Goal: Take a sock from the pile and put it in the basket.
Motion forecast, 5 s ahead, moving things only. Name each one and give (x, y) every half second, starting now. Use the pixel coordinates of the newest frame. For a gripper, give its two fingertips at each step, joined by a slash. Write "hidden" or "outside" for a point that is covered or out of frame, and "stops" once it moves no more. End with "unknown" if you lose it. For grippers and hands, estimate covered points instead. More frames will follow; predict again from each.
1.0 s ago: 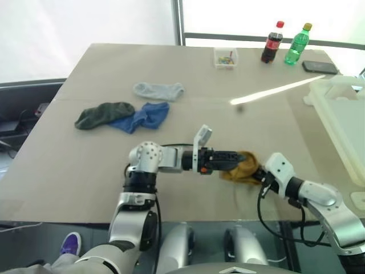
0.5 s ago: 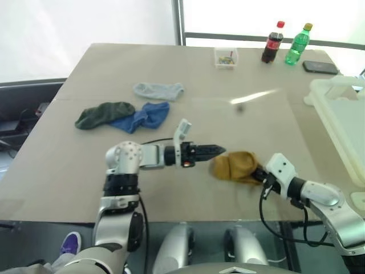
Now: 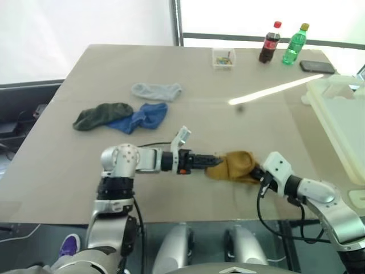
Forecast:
mustard yellow sock: (235, 167) (239, 166) (248, 164) (249, 167) (247, 170) (250, 171) (248, 171) (245, 171) (245, 170) (248, 174) (252, 170)
left gripper: (221, 159)/(223, 161) (232, 161)/(234, 162) (243, 151)/(245, 152) (254, 154)/(255, 155) (263, 155)/(264, 156) (266, 160)/(267, 162) (248, 162)/(252, 169) (225, 164)/(234, 179) (199, 164)/(205, 187) (185, 158)/(191, 182) (184, 146)/(191, 170)
right gripper: (244, 166)/(242, 168) (243, 165)/(241, 168) (242, 166)/(241, 168) (242, 167)/(241, 170) (241, 170)/(240, 172) (247, 172)/(245, 175) (252, 168)/(251, 171) (250, 166)/(248, 168) (259, 141)/(244, 163) (257, 154)/(240, 167) (258, 155)/(246, 165)

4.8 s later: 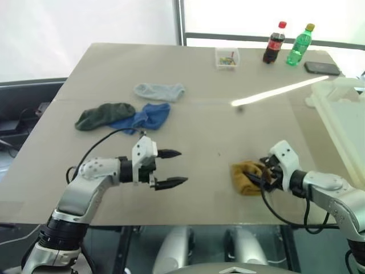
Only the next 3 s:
mustard yellow sock: (250, 178) (255, 159) (295, 120) (347, 89) (345, 105) stops
left gripper: (182, 154)/(189, 179) (187, 135)/(195, 157) (209, 111)/(219, 133) (244, 94)/(259, 117) (252, 97)/(269, 120) (225, 91)/(244, 109) (184, 108)/(200, 125)
right gripper: (259, 160)/(244, 172) (257, 148)/(250, 153) (298, 112)/(296, 114) (355, 82)/(352, 85) (352, 100)/(344, 103) (330, 103)/(312, 108) (298, 123)/(274, 133)

